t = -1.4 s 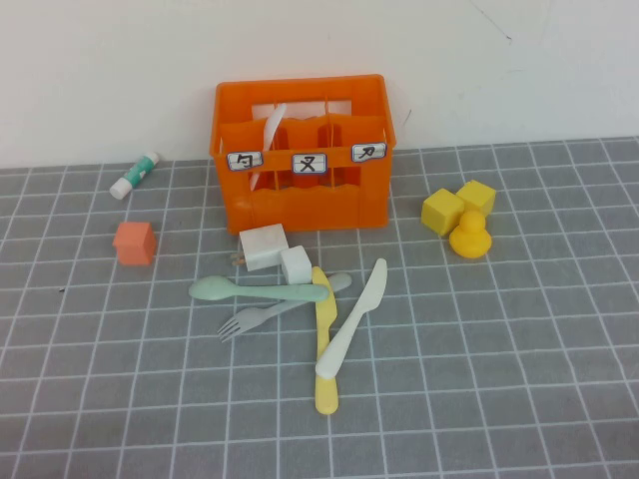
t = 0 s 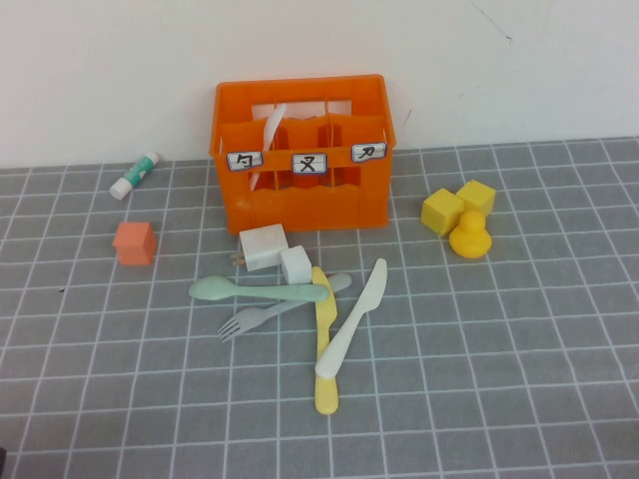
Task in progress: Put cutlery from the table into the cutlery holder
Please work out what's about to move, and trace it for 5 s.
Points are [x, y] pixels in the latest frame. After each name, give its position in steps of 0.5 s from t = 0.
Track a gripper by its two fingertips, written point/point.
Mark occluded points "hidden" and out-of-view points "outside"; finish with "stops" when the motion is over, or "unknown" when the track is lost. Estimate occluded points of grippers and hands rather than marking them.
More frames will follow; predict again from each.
white plastic knife: [353, 317] [353, 317] [353, 317] [353, 317] [353, 317] [353, 317] [353, 310] [353, 292] [366, 255] [386, 205] [345, 89]
yellow plastic knife: [324, 340] [324, 340] [324, 340] [324, 340] [324, 340] [324, 340] [311, 340] [279, 339] [266, 338] stops
mint green spoon: [257, 290] [257, 290] [257, 290] [257, 290] [257, 290] [257, 290] [253, 291] [244, 293] stops
robot's left gripper: outside outside outside [66, 336]/[66, 336] [231, 300]/[243, 311] [331, 306]/[360, 330] [346, 320]/[372, 342] [351, 328]/[357, 333] [378, 154]/[386, 160] [391, 183]/[399, 188] [348, 74]/[358, 77]

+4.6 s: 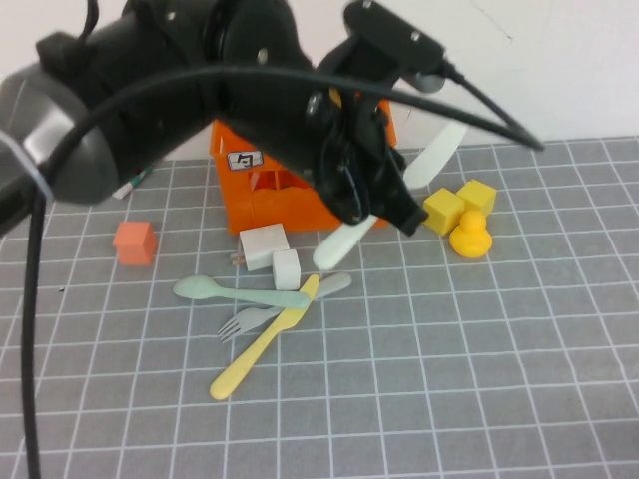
white plastic knife: [390, 196] [333, 62] [363, 66] [377, 72] [368, 110] [378, 141] stops
robot's left gripper: [392, 198]/[400, 204] [335, 52]/[345, 53] [369, 65]/[377, 66] [380, 64]/[388, 67] [358, 96]/[385, 104] [394, 83]/[395, 84] [220, 218]/[220, 218] outside outside outside outside

